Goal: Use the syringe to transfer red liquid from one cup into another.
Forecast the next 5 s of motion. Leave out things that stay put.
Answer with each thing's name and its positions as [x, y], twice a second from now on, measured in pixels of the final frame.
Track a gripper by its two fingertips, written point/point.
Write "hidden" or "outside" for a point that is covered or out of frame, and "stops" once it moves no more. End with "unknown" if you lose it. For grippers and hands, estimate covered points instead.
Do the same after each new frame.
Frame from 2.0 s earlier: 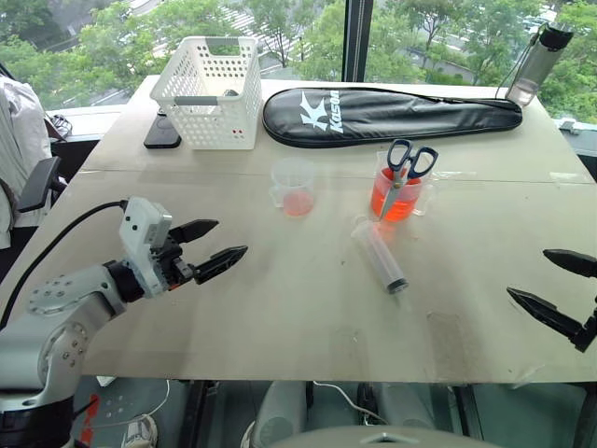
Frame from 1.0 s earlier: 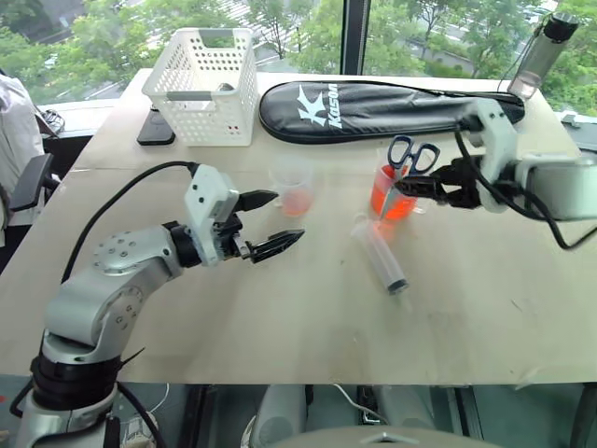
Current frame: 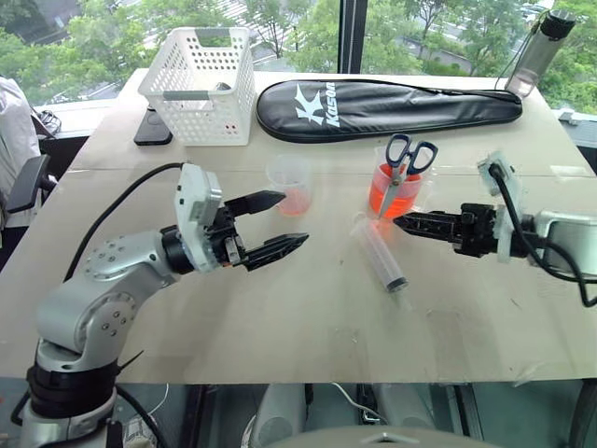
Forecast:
blue-handled scissors: [404, 173] [412, 172] [412, 166] [411, 160] [440, 133] [522, 191] [514, 240] [512, 249] stops
left gripper: [286, 195]/[309, 235] [285, 199]/[306, 241] [281, 200]/[303, 242] [277, 200]/[300, 242] [279, 199]/[302, 242] [305, 205]/[325, 250] [308, 202]/[327, 246] [308, 210]/[324, 255] [275, 244]/[286, 295] [267, 244]/[279, 295] [267, 251]/[280, 302]
right gripper: [397, 217]/[393, 221] [378, 182]/[373, 185] [377, 184]/[371, 187] [378, 188]/[371, 190] [396, 169]/[390, 173] [471, 209]/[464, 211] [496, 226]/[488, 230] [438, 230]/[411, 252] [380, 231]/[347, 253] [381, 233]/[350, 249] [381, 237]/[352, 248]

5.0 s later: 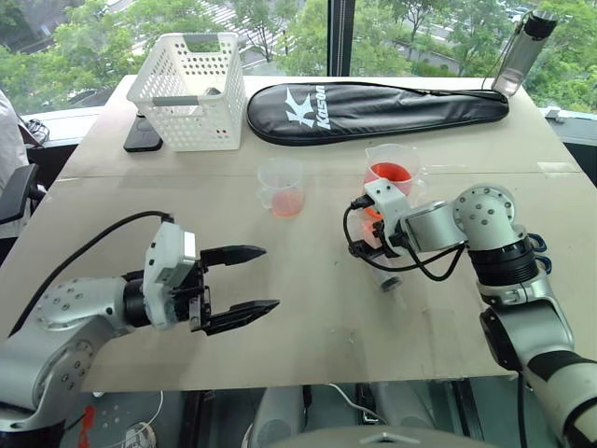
large clear plastic syringe: [381, 257] [362, 225] [341, 146] [398, 67] [396, 96] [397, 108] [397, 121] [398, 130] [397, 129] stops
left gripper: [267, 251]/[280, 302] [270, 246]/[283, 297] [275, 233]/[288, 282] [272, 116]/[303, 149] [285, 26]/[324, 44] [320, 33]/[353, 56] [354, 40]/[382, 68] [391, 49]/[409, 75] [397, 56]/[409, 73] [403, 63]/[409, 71] [402, 57]/[408, 66]
right gripper: [381, 237]/[352, 248] [364, 204]/[335, 221] [343, 124]/[316, 142] [423, 48]/[383, 49] [415, 73]/[380, 77] [415, 88]/[382, 91] [415, 104]/[384, 106] [417, 113]/[387, 115] stops

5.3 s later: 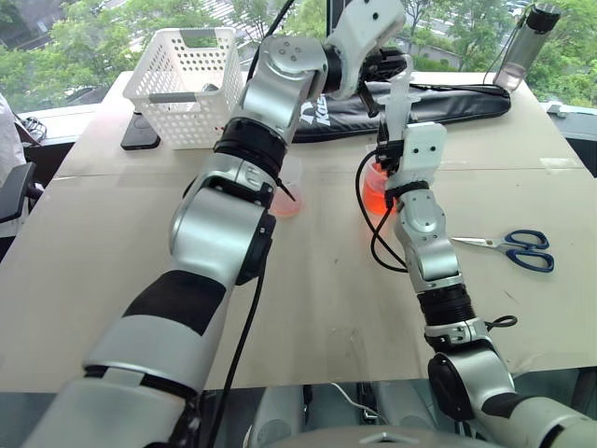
large clear plastic syringe: [395, 124] [401, 108] [401, 99] [392, 98] [382, 97] [381, 97] [373, 88] [313, 64] [272, 96] [273, 114] [278, 120]
left gripper: [401, 54]/[408, 63] [388, 18]/[400, 21] [372, 13]/[390, 21] [373, 46]/[396, 59] [375, 79]/[401, 97] [378, 85]/[396, 96] [373, 77]/[388, 83] [306, 46]/[321, 49] [269, 82]/[285, 88] [272, 102]/[288, 109] [277, 108]/[293, 116]
right gripper: [411, 114]/[382, 115] [418, 97]/[386, 99] [418, 89]/[384, 94] [409, 90]/[374, 104] [400, 91]/[365, 113] [399, 85]/[362, 116] [414, 106]/[369, 137] [416, 121]/[371, 147] [355, 52]/[308, 80] [298, 45]/[270, 60] [266, 53]/[254, 61]

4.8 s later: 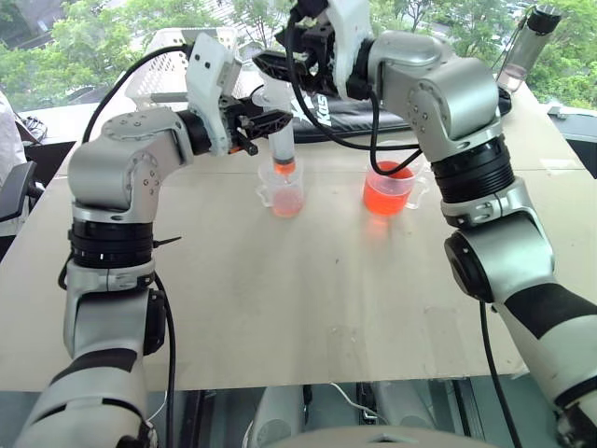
large clear plastic syringe: [278, 120] [279, 121] [278, 123] [277, 128] [278, 136] [278, 137] [270, 132] [243, 109] [224, 105] [206, 129] [191, 172]
left gripper: [277, 108]/[293, 116] [277, 109]/[293, 116] [276, 111]/[291, 119] [274, 113]/[289, 121] [273, 118]/[288, 126] [273, 119]/[288, 128] [263, 112]/[277, 120] [234, 88]/[249, 93] [206, 77]/[219, 81] [188, 99]/[200, 104] [185, 140]/[194, 147]
right gripper: [266, 52]/[253, 59] [267, 54]/[255, 63] [265, 56]/[255, 65] [263, 61]/[253, 71] [266, 83]/[256, 92] [266, 85]/[256, 94] [288, 79]/[259, 107] [313, 60]/[278, 82] [333, 88]/[298, 104] [350, 114]/[316, 132] [368, 157]/[338, 184]

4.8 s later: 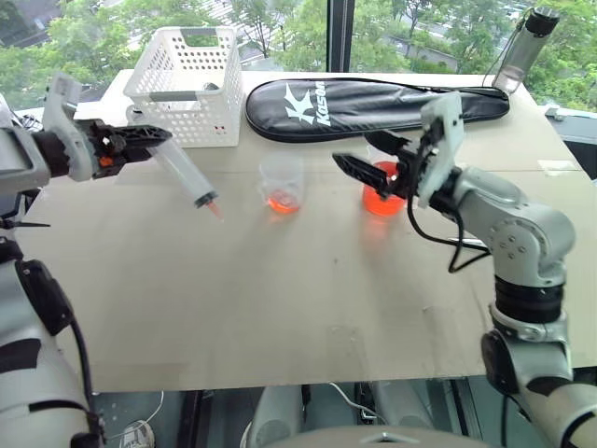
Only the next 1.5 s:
large clear plastic syringe: [174, 162] [216, 187] [236, 200] [241, 200]
left gripper: [161, 129]/[173, 135] [219, 157]/[227, 165] [231, 165]/[245, 174] [194, 144]/[224, 155]
right gripper: [365, 135]/[332, 155] [373, 190]/[347, 227] [401, 217]/[375, 260] [448, 202]/[415, 241]

